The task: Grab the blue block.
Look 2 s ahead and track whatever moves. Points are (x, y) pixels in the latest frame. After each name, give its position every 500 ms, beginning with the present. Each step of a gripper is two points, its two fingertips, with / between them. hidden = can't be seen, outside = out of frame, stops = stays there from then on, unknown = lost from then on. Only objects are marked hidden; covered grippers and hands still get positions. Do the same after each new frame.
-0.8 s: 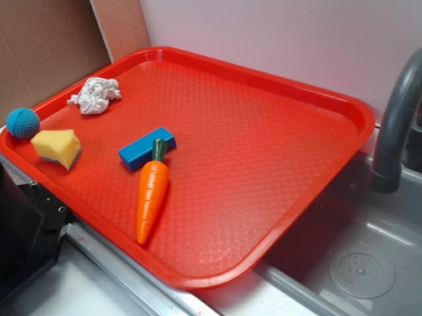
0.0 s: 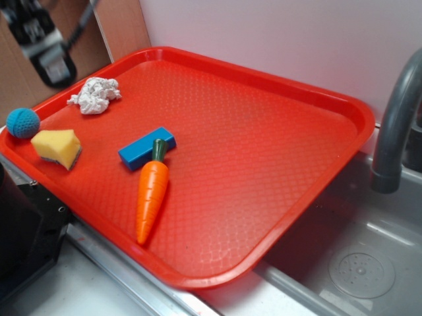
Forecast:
orange toy carrot: (152, 191) (152, 191) (158, 192) (161, 192) (156, 190)
robot's right gripper: (55, 55)/(71, 73) (102, 110)/(114, 129) (130, 130)/(145, 158) (133, 156)/(147, 183) (131, 158)/(142, 176)

